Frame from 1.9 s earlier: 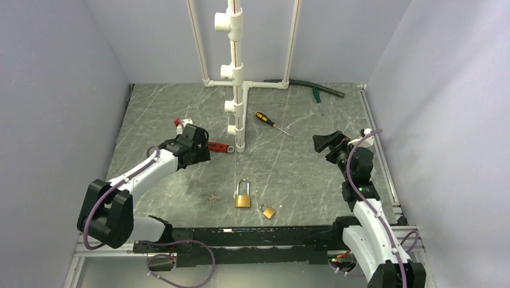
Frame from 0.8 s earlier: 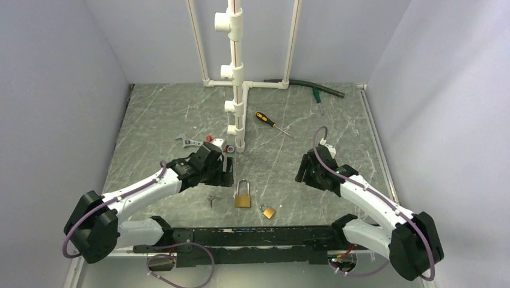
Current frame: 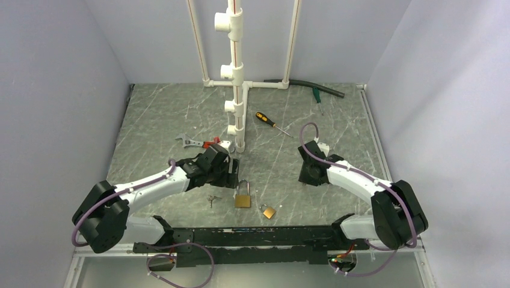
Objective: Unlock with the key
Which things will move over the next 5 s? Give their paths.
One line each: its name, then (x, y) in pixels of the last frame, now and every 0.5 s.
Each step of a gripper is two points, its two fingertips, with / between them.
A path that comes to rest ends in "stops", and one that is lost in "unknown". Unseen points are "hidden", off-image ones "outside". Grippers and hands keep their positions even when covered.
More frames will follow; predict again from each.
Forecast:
small silver key: (303, 185) (303, 185) (303, 185) (303, 185) (303, 185) (303, 185) hidden hidden hidden (267, 180) (257, 186)
robot's left gripper: (220, 180)/(237, 183) (220, 179)/(237, 183) (225, 176)/(242, 180) (231, 174)/(246, 178) (230, 174)/(246, 179) (230, 176)/(245, 180) (226, 177)/(242, 181) (225, 176)/(241, 181) (227, 176)/(243, 180) (240, 173)/(253, 176) (244, 166)/(254, 168)
robot's right gripper: (303, 180)/(308, 182) (304, 181)/(305, 181) (292, 171)/(292, 171) (291, 168)/(304, 171) (299, 181)/(313, 186) (299, 181)/(308, 184) (299, 183)/(307, 185) (303, 184)/(304, 185) (291, 180)/(292, 180) (269, 178)/(270, 178) (255, 191)/(255, 191)

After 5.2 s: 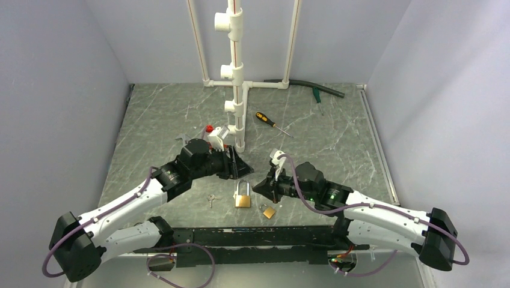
small silver key: (253, 188) (253, 184) (252, 182) (250, 180) (246, 170) (242, 156) (241, 150) stops
robot's left gripper: (244, 169)/(253, 170) (247, 173)/(253, 174) (251, 175)/(252, 175) (251, 174)/(251, 174) (245, 167)/(245, 167) (242, 148)/(242, 148) stops
robot's right gripper: (253, 189)/(254, 188) (253, 186)/(253, 185) (253, 186)/(253, 185) (248, 188)/(256, 179) (254, 178)/(268, 166) (249, 163)/(250, 157) (248, 159)/(246, 153) (245, 157)/(245, 152) (242, 156)/(241, 154) stops

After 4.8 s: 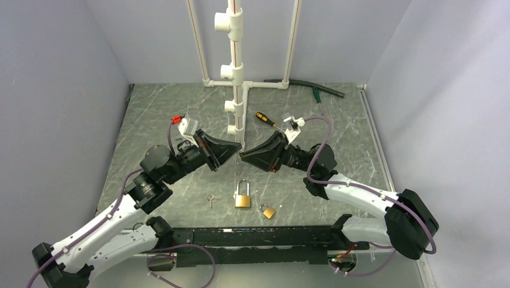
small silver key: (240, 151) (241, 151) (241, 151) (242, 152) (249, 156) (276, 160) hidden hidden hidden hidden hidden
robot's left gripper: (240, 144)/(240, 144) (241, 144)/(241, 144) (242, 145)/(242, 145) (242, 145)/(242, 145) (232, 144)/(248, 152) (230, 149)/(249, 153) (237, 176)/(258, 172) (259, 203)/(279, 197) (257, 216)/(278, 207) (258, 216)/(269, 211) (261, 211)/(270, 209)
robot's right gripper: (241, 158)/(241, 155) (241, 156)/(241, 155) (241, 156)/(241, 154) (241, 154)/(241, 154) (250, 159)/(250, 159) (277, 163)/(277, 163) (306, 158)/(306, 158) (311, 159)/(312, 159) stops

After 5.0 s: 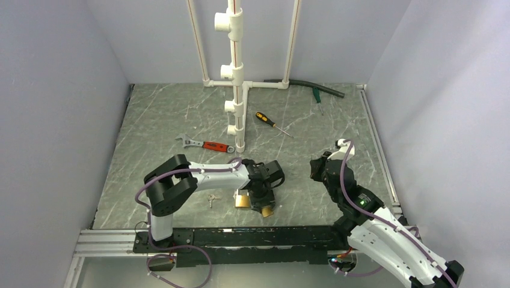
small brass padlock: (266, 208) (267, 202) (267, 202) (267, 202) (267, 202) (266, 201) (272, 187) (262, 159) (243, 148) (230, 146) (230, 148)
small silver key: hidden hidden hidden hidden hidden hidden (300, 158) (289, 160) (264, 168) (244, 159) (239, 160)
robot's left gripper: (261, 210)/(271, 208) (256, 191)/(277, 192) (254, 201)/(272, 199) (255, 202)/(271, 200) (257, 205)/(272, 204) (265, 205)/(268, 205) (272, 191)/(279, 191) (261, 160)/(268, 159) (238, 147)/(245, 145) (227, 151)/(233, 147) (227, 152)/(233, 148)
robot's right gripper: (312, 161)/(313, 161) (310, 161)/(311, 161) (310, 162)/(311, 162) (310, 162)/(311, 163) (309, 164)/(309, 164) (308, 164)/(308, 164) (303, 162)/(304, 162) (293, 162)/(294, 162) (268, 171)/(268, 171) (247, 161)/(247, 161) (242, 162)/(242, 161)

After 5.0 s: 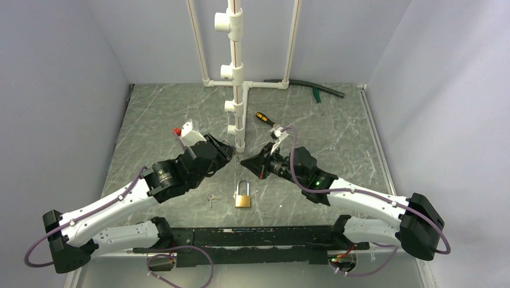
robot's right gripper: (241, 162)/(242, 162) (240, 163)/(241, 162) (240, 160)/(241, 160) (240, 161)/(240, 161) (239, 161)/(239, 161) (237, 156)/(238, 156) (240, 154)/(240, 154) (241, 153)/(244, 151) (242, 156)/(246, 153) (241, 158)/(244, 156) (239, 157)/(242, 156)

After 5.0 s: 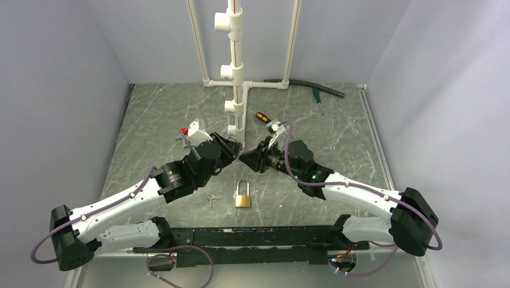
small brass padlock: (237, 144) (237, 144) (237, 145) (238, 145) (237, 145) (235, 144) (234, 144) (233, 144) (233, 145) (235, 140) (240, 134)
small silver key: (241, 153) (240, 153) (240, 154) (240, 154) (240, 154) (238, 153) (237, 153) (236, 153) (235, 153) (239, 147) (243, 142)
robot's left gripper: (234, 148)/(239, 144) (233, 147)/(239, 144) (234, 148)/(239, 144) (235, 148)/(240, 145) (234, 149)/(240, 145) (232, 147)/(237, 144) (231, 147)/(236, 143) (230, 147)/(235, 144) (229, 148)/(235, 145) (234, 141)/(239, 139) (243, 135)/(246, 137)
robot's right gripper: (239, 157)/(242, 155) (239, 155)/(240, 155) (239, 156)/(240, 155) (238, 157)/(240, 156) (235, 160)/(242, 154) (237, 160)/(242, 156) (236, 156)/(240, 154) (234, 156)/(238, 153) (235, 155)/(236, 154) (239, 147)/(240, 147) (242, 146)/(242, 145)

